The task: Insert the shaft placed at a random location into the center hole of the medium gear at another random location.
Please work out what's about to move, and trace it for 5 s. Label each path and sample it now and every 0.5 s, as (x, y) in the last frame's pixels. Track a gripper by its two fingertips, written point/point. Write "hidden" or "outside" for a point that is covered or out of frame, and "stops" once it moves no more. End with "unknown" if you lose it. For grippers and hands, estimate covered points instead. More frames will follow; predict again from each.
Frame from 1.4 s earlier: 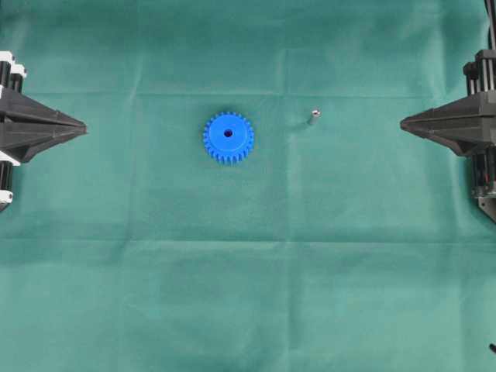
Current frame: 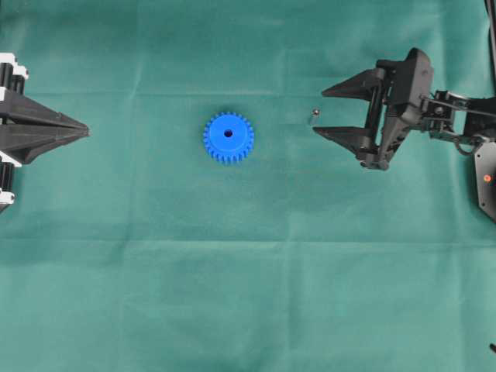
small metal shaft: (314, 117) (314, 117) (314, 117) (315, 113) (317, 109) (311, 105) (266, 114) (236, 119) (231, 121) stops
right gripper: (322, 93)/(313, 129) (315, 100)/(309, 122) (308, 106)/(305, 114) (310, 102)/(308, 110) (312, 98)/(310, 106) (307, 94)/(305, 102) (261, 103)/(259, 112) (231, 108)/(229, 117) (226, 109)/(224, 118) stops

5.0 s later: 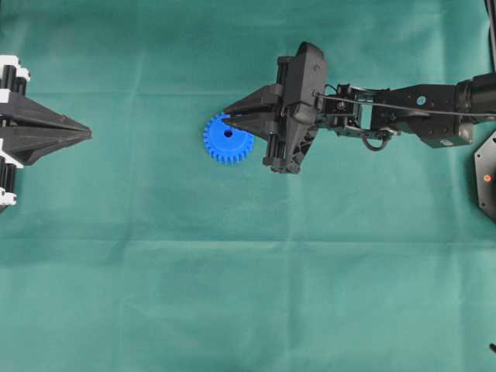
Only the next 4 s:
small metal shaft: (229, 122) (224, 122) (226, 128) (227, 131) stops
right gripper: (223, 111)/(222, 120) (218, 111)/(216, 120) (218, 118)/(216, 127) (219, 121)/(216, 133) (220, 121)/(217, 137) (220, 118)/(216, 140) (220, 100)/(213, 139) (248, 94)/(242, 135) (306, 92)/(301, 136)

